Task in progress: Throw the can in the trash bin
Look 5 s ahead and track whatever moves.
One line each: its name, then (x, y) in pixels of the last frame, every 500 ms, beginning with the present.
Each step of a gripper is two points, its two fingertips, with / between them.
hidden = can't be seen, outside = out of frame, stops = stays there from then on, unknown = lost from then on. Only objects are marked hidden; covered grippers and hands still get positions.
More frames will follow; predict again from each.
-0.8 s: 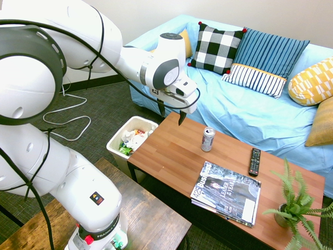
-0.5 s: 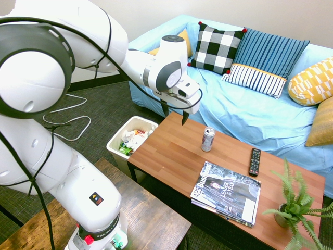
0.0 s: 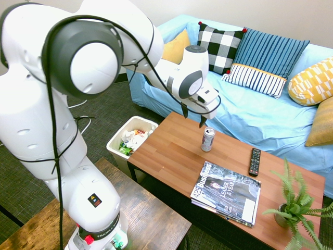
silver drink can: (208, 140) (208, 140) (208, 140) (208, 140) (208, 140) (207, 139) (199, 116) (174, 109) (144, 109) (136, 111) (136, 114)
gripper: (201, 126)/(188, 116) (211, 127)/(200, 118) (215, 133)/(204, 124) (214, 140)/(204, 130) (214, 141)/(204, 131) (212, 141)/(204, 133) (207, 119)/(202, 115) (170, 95)/(164, 93) (145, 103)/(140, 102) (139, 109)/(135, 108) (139, 111)/(134, 110)

